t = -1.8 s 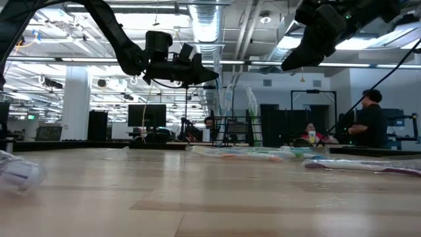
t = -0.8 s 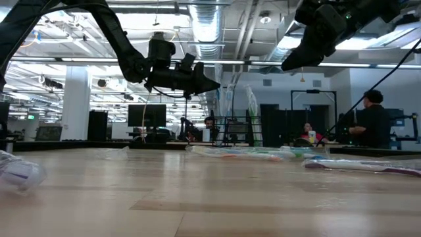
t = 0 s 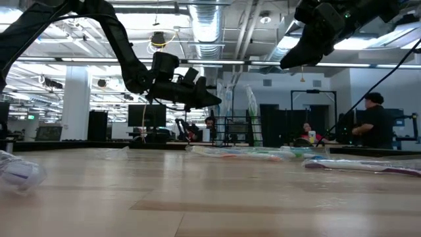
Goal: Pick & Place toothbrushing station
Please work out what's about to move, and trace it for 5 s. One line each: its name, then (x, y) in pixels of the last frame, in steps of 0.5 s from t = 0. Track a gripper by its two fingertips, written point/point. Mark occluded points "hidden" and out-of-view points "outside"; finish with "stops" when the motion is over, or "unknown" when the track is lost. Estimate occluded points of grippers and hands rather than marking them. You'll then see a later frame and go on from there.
wrapped blue toothbrush: (287, 153) (287, 153) (287, 153) (287, 153) (287, 153) (287, 153) (287, 153) (287, 153) (287, 153) (285, 153) (270, 147)
wrapped orange toothbrush: (236, 155) (236, 155) (236, 155) (236, 155) (236, 155) (236, 155) (236, 155) (236, 155) (236, 155) (236, 155) (218, 157)
wrapped green toothbrush: (257, 153) (257, 153) (257, 153) (257, 153) (257, 153) (257, 153) (257, 153) (257, 153) (257, 153) (257, 153) (243, 155)
robot's left gripper: (220, 102)/(220, 101) (219, 102)/(220, 101) (219, 102)/(222, 100) (220, 99)/(223, 97) (216, 77)/(218, 75) (214, 68)/(216, 65) (214, 66)/(214, 62) (216, 62)/(216, 58) stops
robot's right gripper: (281, 65)/(281, 68) (281, 66)/(280, 69) (272, 78)/(272, 80) (273, 75)/(273, 77) (273, 75)/(273, 77) (277, 87)/(277, 89) (304, 117)/(304, 119) (319, 149)/(319, 150) (317, 152)/(317, 153) (319, 167)/(319, 167) (307, 159)/(307, 159)

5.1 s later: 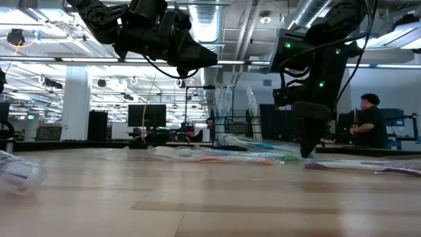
wrapped blue toothbrush: (266, 145) (253, 100) (242, 54) (236, 26) (234, 14) (232, 9) (232, 8) (233, 8) (234, 8) (234, 9) (234, 18)
robot's left gripper: (216, 62)/(216, 58) (216, 62)/(216, 58) (221, 45)/(220, 40) (223, 27)/(222, 22) (223, 16)/(223, 11) (224, 14)/(224, 4) (227, 16)/(227, 6) (237, 20)/(238, 11) (243, 20)/(244, 10) (244, 15)/(244, 13) (243, 28)/(243, 27)
robot's right gripper: (304, 157)/(304, 157) (282, 114)/(282, 114) (266, 72)/(266, 72) (252, 51)/(252, 51) (247, 41)/(247, 41) (245, 37)/(245, 37) (244, 34)/(244, 35) stops

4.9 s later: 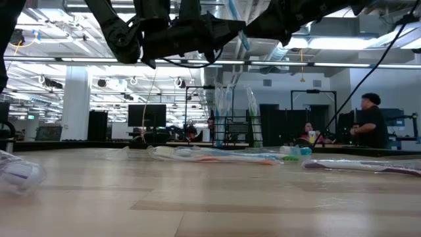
wrapped blue toothbrush: (235, 14) (230, 32) (225, 45) (226, 49) (226, 51) (226, 52) (226, 54) (229, 59) (241, 59) (254, 58) (264, 69)
robot's left gripper: (244, 26)/(244, 25) (239, 45)/(239, 44) (232, 59)/(232, 58) (232, 62)/(232, 61) (232, 64)/(232, 63) (232, 66)/(232, 65) (232, 67)/(232, 65) (223, 76)/(223, 72) (208, 64)/(207, 60) (204, 70)/(203, 66) (204, 70)/(203, 66)
robot's right gripper: (244, 33)/(244, 36) (241, 27)/(242, 30) (237, 14)/(237, 17) (225, 23)/(226, 30) (219, 28)/(221, 37) (212, 31)/(214, 36) (214, 36)/(214, 36) (216, 43)/(216, 43) (235, 38)/(235, 38) (245, 50)/(245, 51) (255, 59)/(255, 60)

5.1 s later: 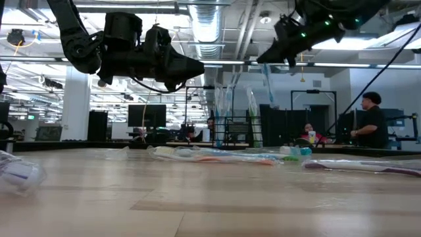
wrapped blue toothbrush: (266, 72) (275, 71) (264, 80) (260, 85) (260, 86) (259, 86) (259, 87) (258, 95) (257, 105) (256, 107) (257, 112)
robot's right gripper: (256, 61)/(256, 61) (267, 57)/(267, 57) (254, 70)/(255, 70) (252, 77)/(252, 77) (251, 74)/(251, 74) (250, 73)/(250, 73) (251, 78)/(251, 79) (247, 90)/(247, 90) (246, 93)/(246, 94) (246, 98)/(246, 98) (248, 103)/(248, 103)

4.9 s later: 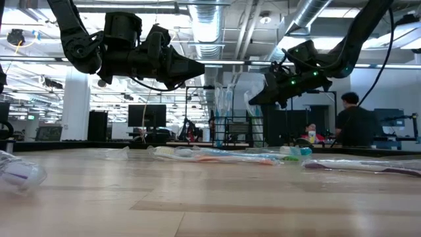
robot's right gripper: (248, 103)/(248, 103) (245, 108)/(246, 108) (246, 106)/(247, 107) (247, 101)/(248, 102) (248, 101)/(250, 103) (254, 102)/(257, 106) (260, 93)/(263, 98) (267, 98)/(268, 103) (279, 115)/(280, 116) (285, 124)/(285, 123) (285, 142)/(283, 138)

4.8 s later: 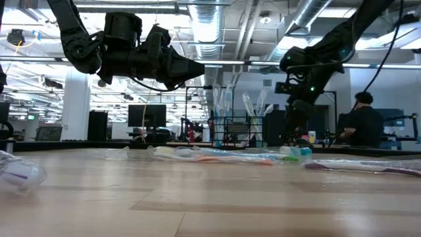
small teal mouthwash bottle: (296, 151) (296, 151) (297, 151) (298, 151) (299, 151) (304, 151) (303, 141) (292, 118) (273, 91) (257, 67) (246, 46)
robot's left gripper: (204, 71)/(204, 68) (204, 71)/(204, 68) (204, 72)/(204, 69) (204, 73)/(204, 69) (204, 73)/(204, 70) (204, 74)/(204, 70) (204, 74)/(204, 70) (204, 74)/(204, 70) (208, 58)/(208, 55) (213, 46)/(213, 43) (218, 34)/(217, 30)
robot's right gripper: (283, 134)/(282, 132) (287, 147)/(285, 143) (287, 155)/(283, 150) (288, 155)/(284, 151) (288, 155)/(285, 152) (286, 154)/(284, 152) (286, 145)/(285, 144) (275, 112)/(275, 112) (256, 79)/(256, 80) (242, 46)/(241, 48) (237, 25)/(235, 27)

